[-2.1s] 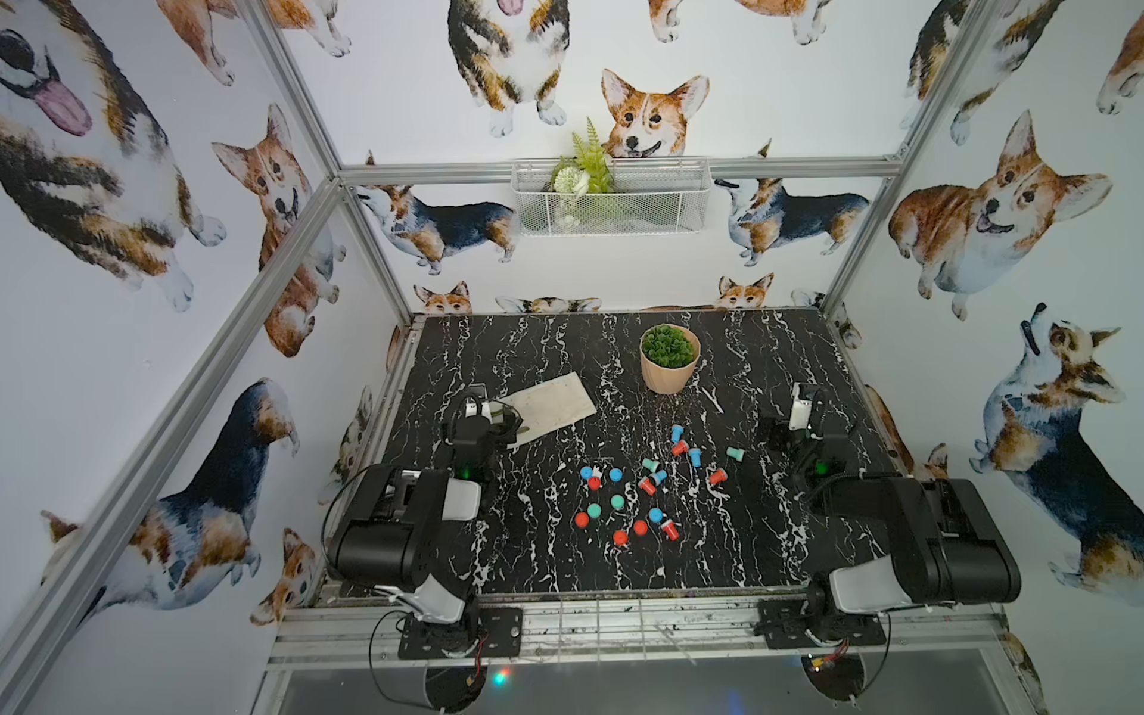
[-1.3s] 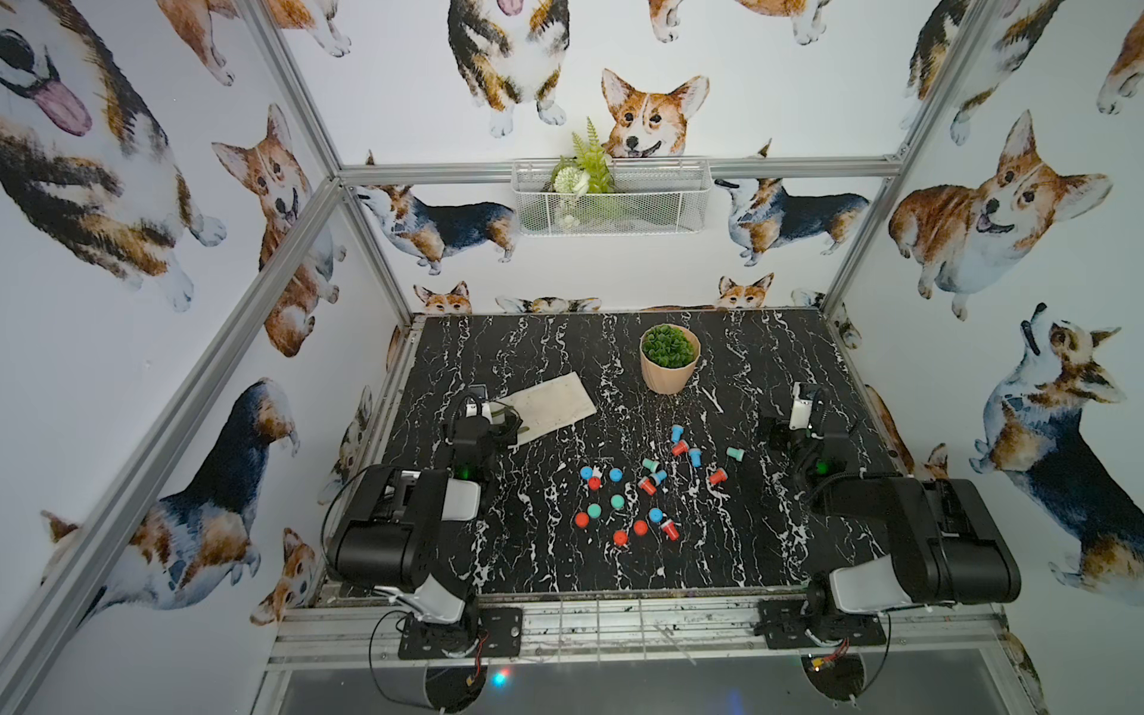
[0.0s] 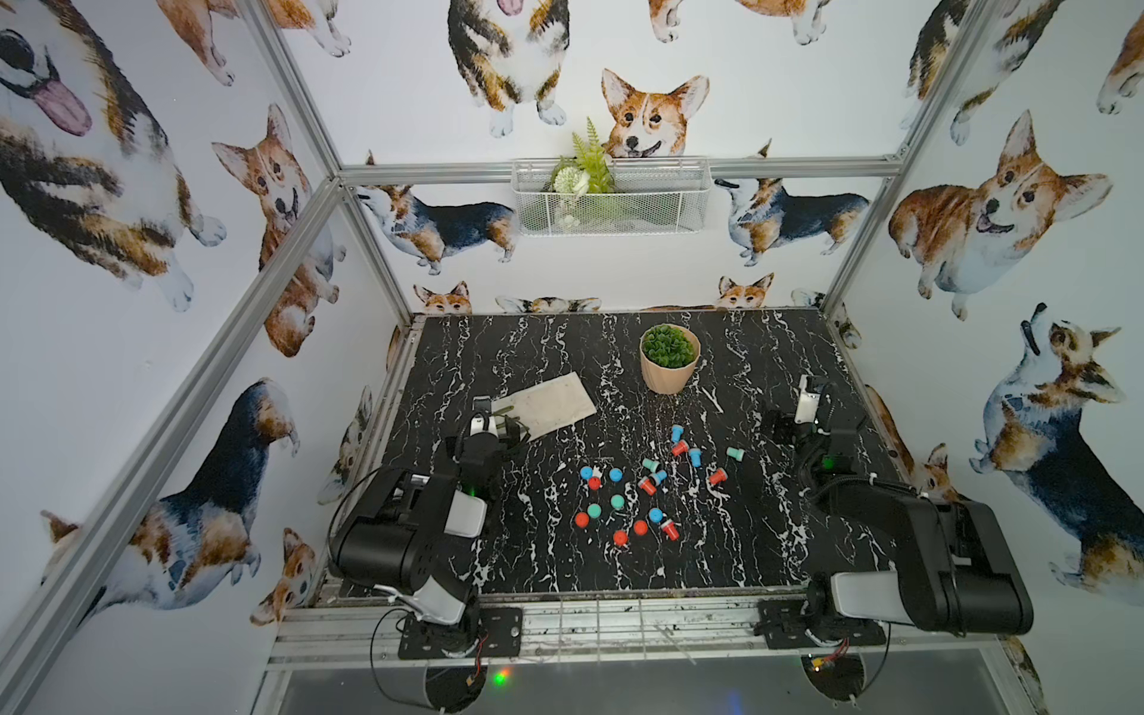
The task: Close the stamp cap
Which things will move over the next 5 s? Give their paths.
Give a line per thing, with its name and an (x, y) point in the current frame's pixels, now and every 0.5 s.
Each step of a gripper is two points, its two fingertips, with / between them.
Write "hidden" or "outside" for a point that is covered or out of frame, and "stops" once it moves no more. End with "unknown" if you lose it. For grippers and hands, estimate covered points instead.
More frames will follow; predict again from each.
left gripper: (475, 425)/(518, 429) (467, 415)/(522, 422) (480, 389)/(519, 394) (501, 393)/(530, 394) (512, 396)/(537, 396) (515, 397)/(539, 397) (517, 396)/(541, 396) (522, 396)/(547, 397) (555, 397)/(575, 402) (616, 404)/(624, 416) (675, 434)/(664, 451)
right gripper: (767, 424)/(801, 424) (760, 418)/(792, 420) (739, 426)/(761, 438) (709, 439)/(727, 450) (692, 449)/(709, 458) (689, 453)/(704, 462) (689, 454)/(702, 462) (691, 452)/(702, 459) (688, 450)/(698, 457) (682, 453)/(689, 460) (681, 455)/(685, 464)

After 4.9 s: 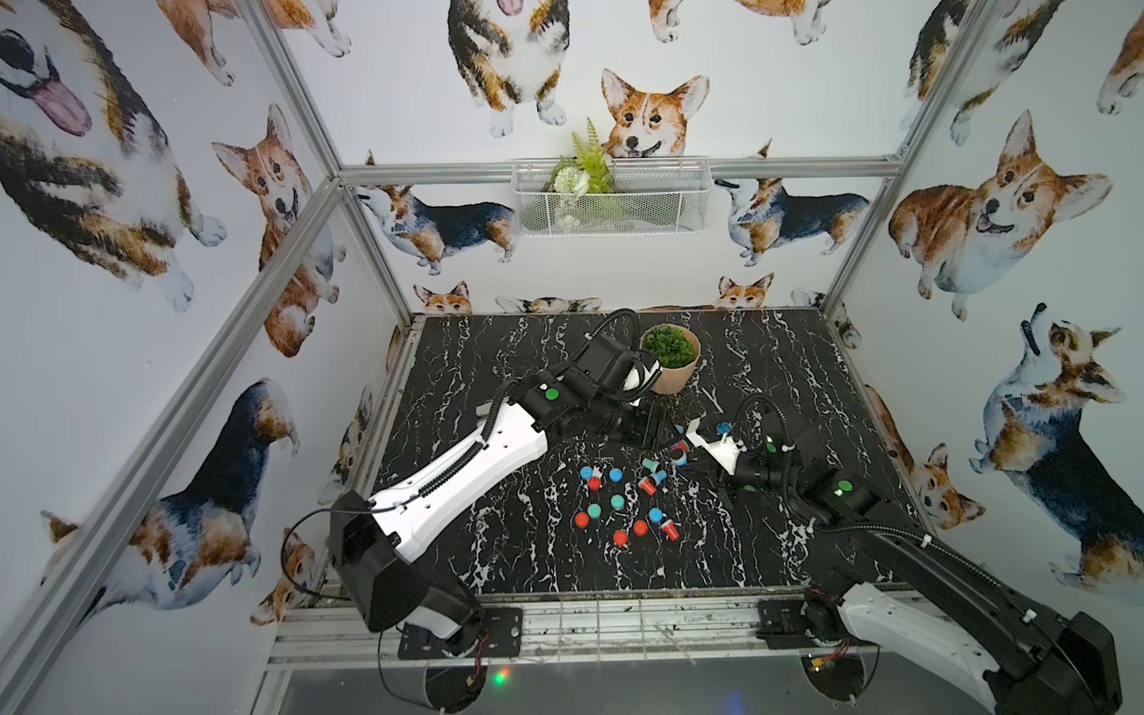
blue stamp: (679, 459) hidden hidden hidden hidden (719, 408) (723, 400) (715, 395) (703, 390) (693, 386) hidden
left gripper: (672, 431)/(661, 449) (685, 447)/(674, 461) (684, 450)/(678, 460) (686, 443)/(682, 451) (700, 419)/(697, 428) (717, 401)/(715, 410) (721, 393)/(719, 402) (684, 382)/(682, 390) (637, 369)/(635, 378) (593, 364)/(591, 373) (562, 386)/(559, 394)
right gripper: (681, 456)/(685, 465) (683, 454)/(686, 463) (684, 453)/(686, 465) (690, 453)/(690, 471) (708, 432)/(700, 455) (723, 393)/(710, 420) (725, 389)/(716, 411) (717, 386)/(710, 404) (707, 383)/(702, 398) (696, 391)/(694, 403) (683, 444)/(688, 453)

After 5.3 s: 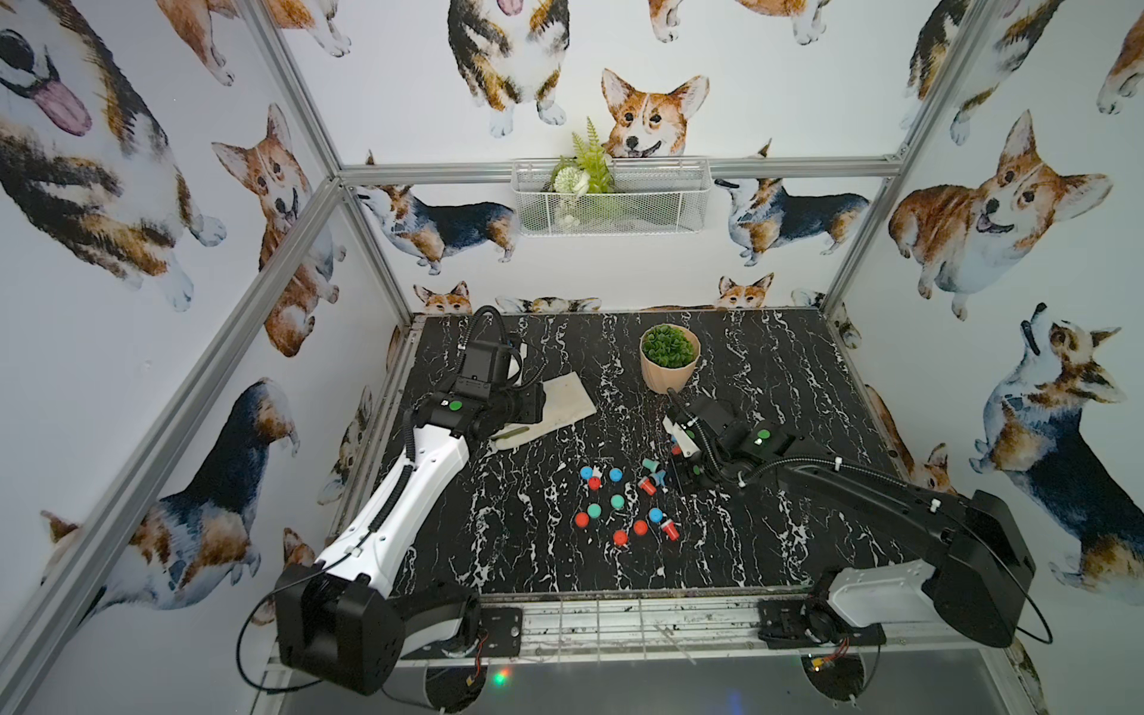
blue stamp cap: (656, 515) (656, 515) hidden hidden hidden hidden hidden hidden (761, 470) stops
right gripper: (676, 475)/(685, 483) (656, 501)/(666, 507) (652, 508)/(662, 513) (651, 511)/(661, 517) (651, 511)/(661, 517) (651, 510)/(661, 515) (676, 488)/(686, 493) (728, 464)/(740, 468) (756, 465)/(769, 467) stops

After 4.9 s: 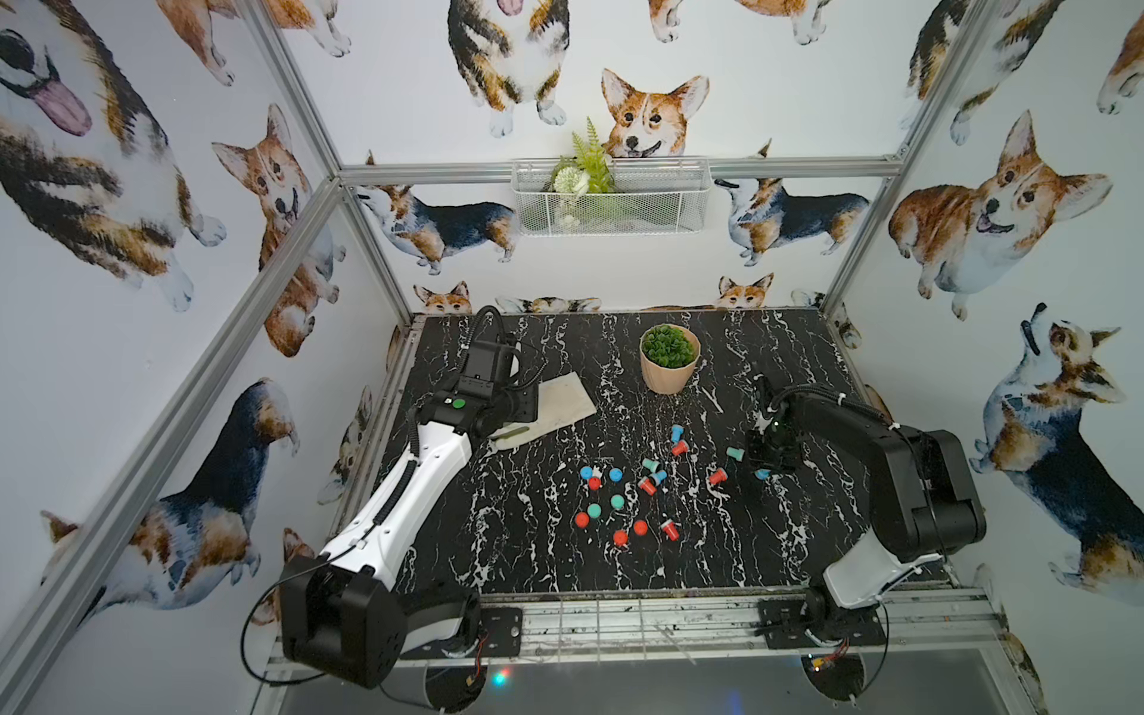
right gripper: (753, 467)/(774, 470) (745, 460)/(768, 465) (726, 458)/(747, 467) (715, 466)/(736, 475) (711, 476)/(732, 485) (711, 480)/(730, 488) stops

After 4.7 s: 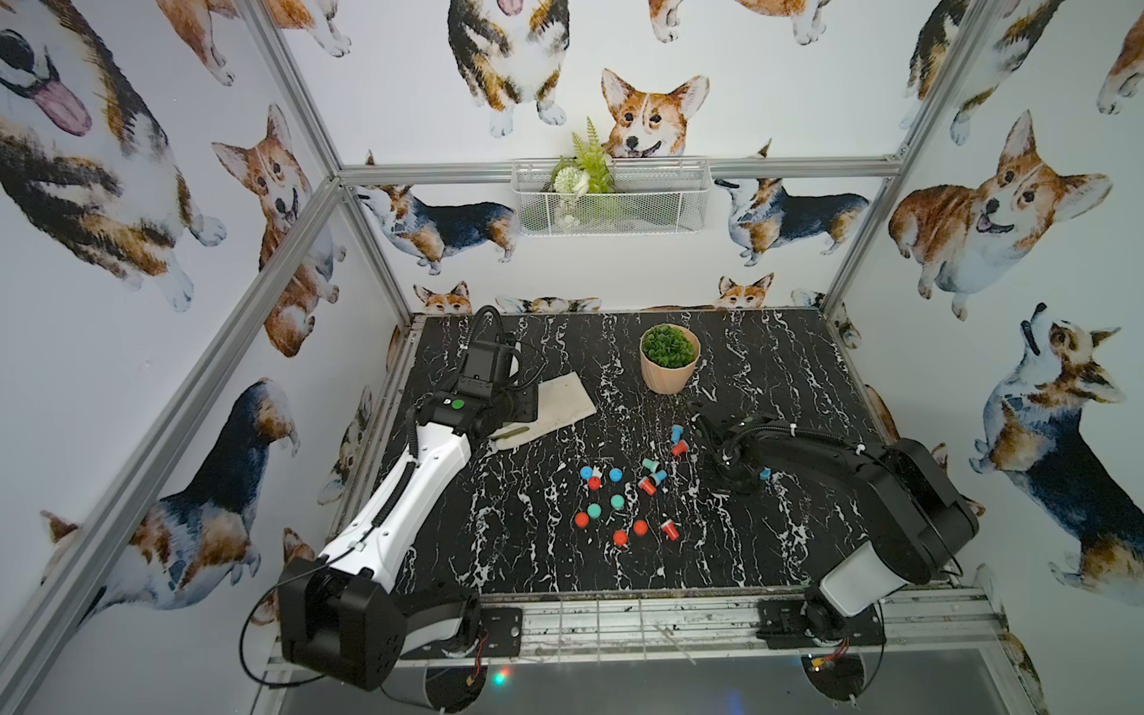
left gripper: (536, 402)/(533, 411) (536, 402)/(533, 411) (538, 402)/(534, 411) (578, 425)/(570, 436) (618, 448)/(605, 461) (647, 463)/(631, 477) (652, 462)/(637, 476) (657, 461)/(644, 476) (670, 448)/(660, 462) (677, 450)/(669, 462) (677, 454)/(672, 463)
right gripper: (711, 483)/(724, 490) (711, 483)/(724, 490) (706, 475)/(717, 483) (687, 473)/(695, 481) (669, 471)/(674, 480) (656, 470)/(660, 479) (656, 468)/(660, 477) (656, 467)/(660, 476) (665, 456)/(667, 465) (674, 455)/(676, 465) (679, 454)/(677, 471)

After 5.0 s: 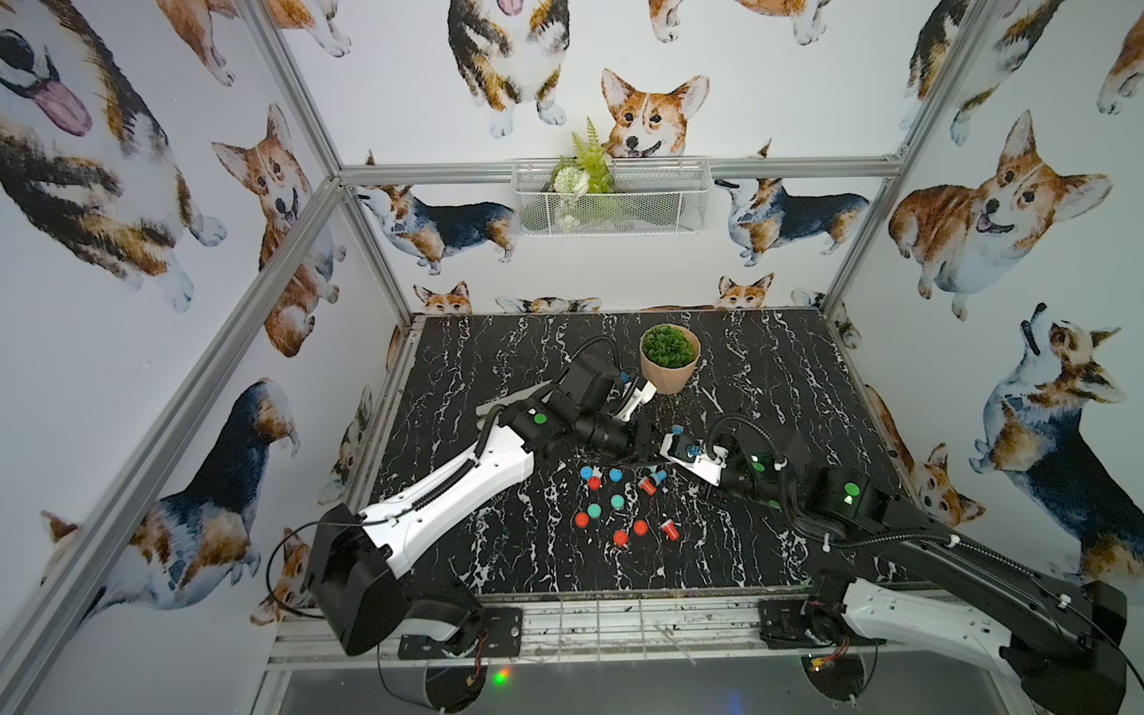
left gripper: (677, 454)/(672, 463) (690, 442)/(686, 450) (692, 434)/(690, 444) (693, 433)/(692, 444) (681, 421)/(679, 431) (660, 399)/(658, 408) (606, 385)/(604, 394) (556, 384)/(553, 393) (537, 393)/(533, 401) stops
right gripper: (679, 454)/(677, 472) (693, 443)/(686, 465) (702, 432)/(693, 457) (703, 428)/(695, 451) (700, 428)/(694, 446) (698, 426)/(691, 442) (682, 448)/(684, 459) (662, 477)/(672, 484) (645, 505)/(655, 510) (635, 517)/(648, 521) (635, 521)/(647, 525)

